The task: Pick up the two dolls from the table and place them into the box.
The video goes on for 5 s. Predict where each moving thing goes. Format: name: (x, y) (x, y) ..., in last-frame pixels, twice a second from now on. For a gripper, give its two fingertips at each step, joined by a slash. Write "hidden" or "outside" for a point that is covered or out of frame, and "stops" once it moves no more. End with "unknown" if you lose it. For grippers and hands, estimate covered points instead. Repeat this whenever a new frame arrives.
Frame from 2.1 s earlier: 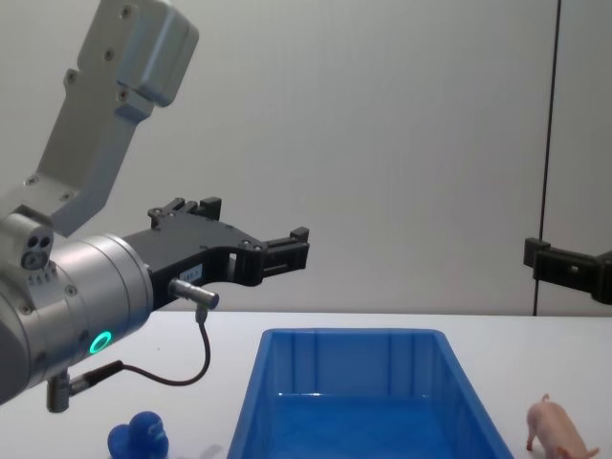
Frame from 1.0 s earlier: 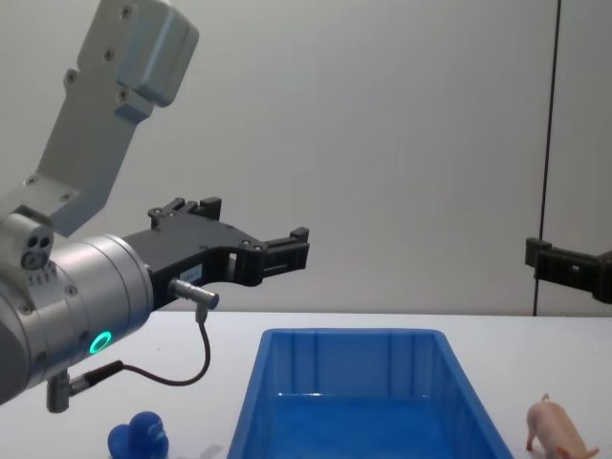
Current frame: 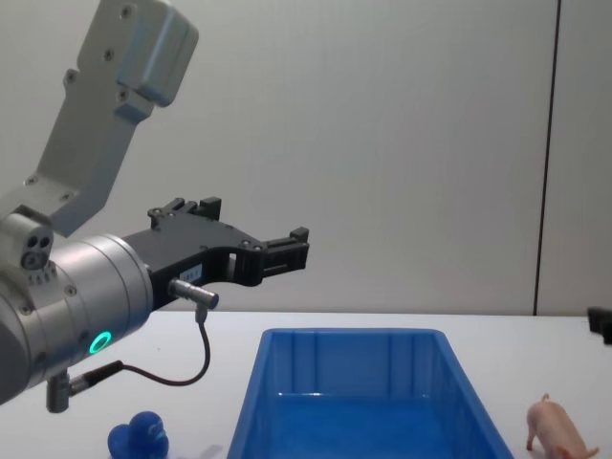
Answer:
brown toy lion: hidden hidden hidden hidden hidden (602, 350) (550, 309) (457, 374) (367, 436) (326, 442) (325, 443)
robot's right gripper: (592, 327)/outside (610, 384)/outside outside outside outside outside (527, 297)/(554, 286) (452, 334)/(478, 320) (405, 348)/(449, 323) (411, 351)/(475, 312) (476, 358)/(538, 321)

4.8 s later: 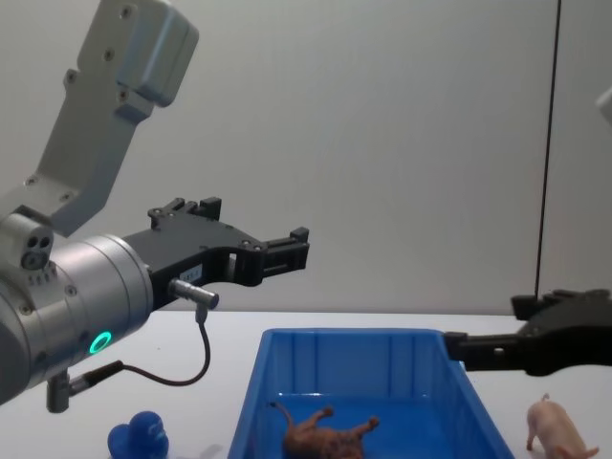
pink toy pig: (557, 434) (557, 434) (557, 434) (552, 433) (547, 432) (534, 357) (504, 310) (435, 390) (386, 447) (377, 457) (377, 457)
robot's left gripper: (213, 206)/(294, 234) (213, 206)/(294, 234) (213, 206)/(294, 234) (213, 206)/(294, 234) (213, 206)/(294, 234) (213, 206)/(294, 234) (213, 206)/(294, 234) (213, 206)/(294, 234) (213, 206)/(294, 234) (213, 206)/(294, 234) (204, 217)/(286, 246)
robot's right gripper: (450, 352)/(513, 314) (503, 383)/(564, 345) (527, 440)/(588, 401) outside/(590, 441) outside/(570, 457) (536, 409)/(561, 399) (497, 314)/(521, 307) (426, 356)/(452, 345) (388, 379)/(445, 353) (446, 349)/(508, 322) (479, 338)/(538, 312)

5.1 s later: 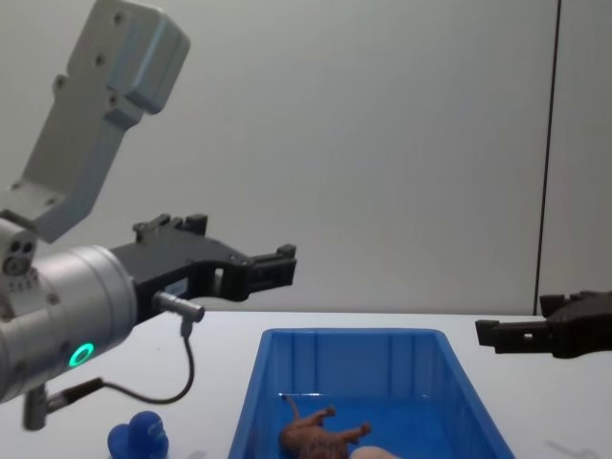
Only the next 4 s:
blue rubber duck: (139, 440) (139, 440) (139, 440) (139, 440) (139, 440) (141, 439) (150, 424) (187, 354) (256, 293)
robot's left gripper: (197, 224)/(280, 252) (136, 285)/(222, 311) (91, 351)/(173, 374) (88, 380)/(159, 403) (99, 398)/(160, 422) (121, 420)/(172, 445) (140, 425)/(173, 443) (178, 340)/(204, 357) (269, 275)/(297, 294)

